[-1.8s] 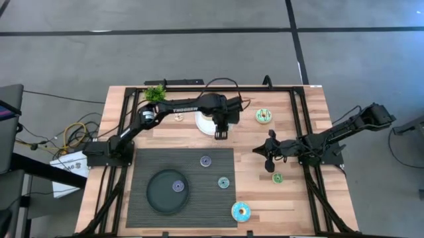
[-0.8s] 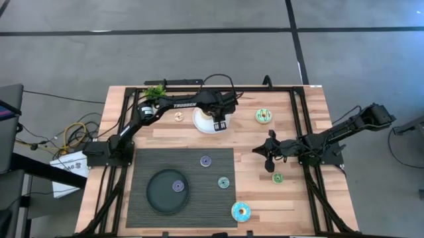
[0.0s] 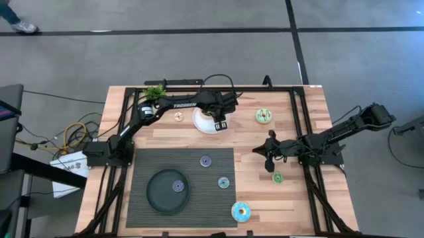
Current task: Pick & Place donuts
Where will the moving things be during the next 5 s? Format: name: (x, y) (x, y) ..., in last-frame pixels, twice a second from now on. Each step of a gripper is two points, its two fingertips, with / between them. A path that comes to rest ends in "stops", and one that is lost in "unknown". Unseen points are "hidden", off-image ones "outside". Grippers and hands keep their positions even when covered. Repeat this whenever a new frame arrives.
robot's left gripper: (220, 114)/(221, 117) (219, 110)/(221, 117) (216, 110)/(218, 119) (218, 107)/(220, 116) (214, 106)/(217, 115) (213, 116)/(215, 126) (192, 128)/(195, 137) (177, 136)/(178, 146) stops
robot's right gripper: (252, 151)/(252, 151) (252, 151)/(252, 151) (252, 151)/(252, 151) (252, 151)/(252, 151) (253, 151)/(253, 151) (253, 151)/(253, 151) (253, 153)/(253, 153) (250, 146)/(250, 146) (230, 145)/(231, 141) (225, 171)/(226, 159) (225, 187)/(224, 174)

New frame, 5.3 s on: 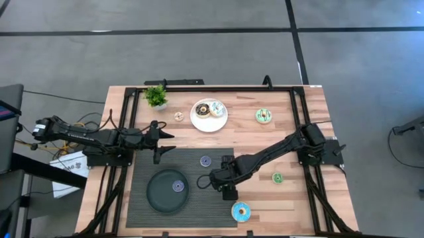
small teal donut: hidden hidden hidden hidden hidden (180, 172) (173, 177) stops
robot's right gripper: (224, 187)/(224, 174) (225, 189)/(224, 176) (224, 188)/(223, 178) (224, 187)/(223, 179) (211, 179)/(211, 171) (177, 178)/(176, 170) (174, 182)/(174, 175) (174, 184)/(174, 173) (180, 179)/(180, 167) (198, 177)/(197, 168) (221, 165)/(221, 162)

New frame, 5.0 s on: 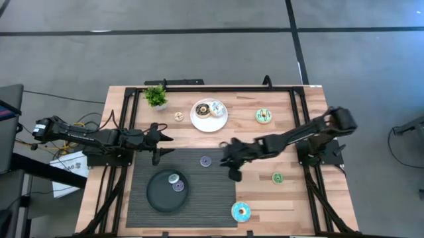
robot's left gripper: (174, 140)/(175, 149) (173, 127)/(176, 135) (177, 109)/(182, 115) (179, 109)/(184, 113) (179, 109)/(186, 113) (177, 109)/(185, 115) (175, 111)/(184, 117) (175, 112)/(184, 117) (175, 113)/(184, 118) stops
robot's right gripper: (221, 165)/(221, 162) (241, 150)/(241, 147) (247, 151)/(247, 149) stops

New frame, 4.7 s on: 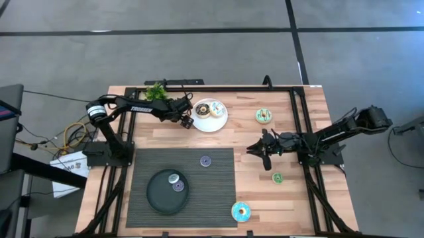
robot's left gripper: (177, 115)/(186, 120) (177, 115)/(186, 120) (178, 116)/(185, 120) (178, 116)/(184, 119) (178, 116)/(183, 119) (176, 120)/(182, 124) (174, 143)/(179, 149) (167, 171)/(171, 179) (163, 179)/(166, 186) (160, 179)/(164, 186) (159, 178)/(164, 185)

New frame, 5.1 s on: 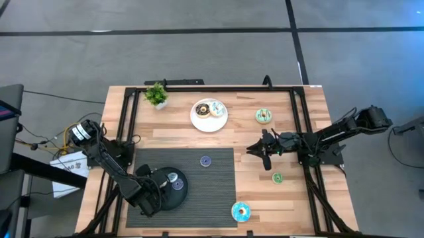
large mint green donut: (264, 116) (264, 116) (264, 116) (264, 116) (264, 116) (264, 116) hidden (264, 116) (264, 116) (263, 114) (240, 113)
robot's left gripper: (158, 177)/(164, 186) (155, 174)/(162, 185) (152, 163)/(159, 173) (160, 148)/(163, 154) (175, 148)/(175, 149) (180, 140)/(180, 140) (178, 138)/(178, 138) (180, 144)/(180, 145) stops
robot's right gripper: (246, 152)/(246, 149) (246, 152)/(246, 149) (246, 151)/(246, 149) (246, 151)/(246, 149) (246, 147)/(246, 145) (238, 131)/(240, 127) (251, 117)/(258, 114) (263, 112)/(270, 110) (264, 117)/(273, 114) (264, 116)/(269, 115) (242, 108)/(246, 107)

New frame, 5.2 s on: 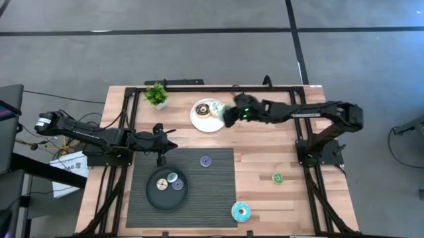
large mint green donut: (225, 113) (201, 115) hidden hidden hidden hidden hidden hidden hidden hidden (203, 120)
robot's right gripper: (225, 111)/(228, 109) (201, 114)/(204, 111) (204, 118)/(207, 115) (204, 118)/(207, 115) (203, 118)/(209, 113) (205, 120)/(210, 113) (205, 120)/(209, 115) (204, 120)/(208, 115) (202, 120)/(208, 112) (210, 123)/(215, 115) (222, 133)/(224, 129)

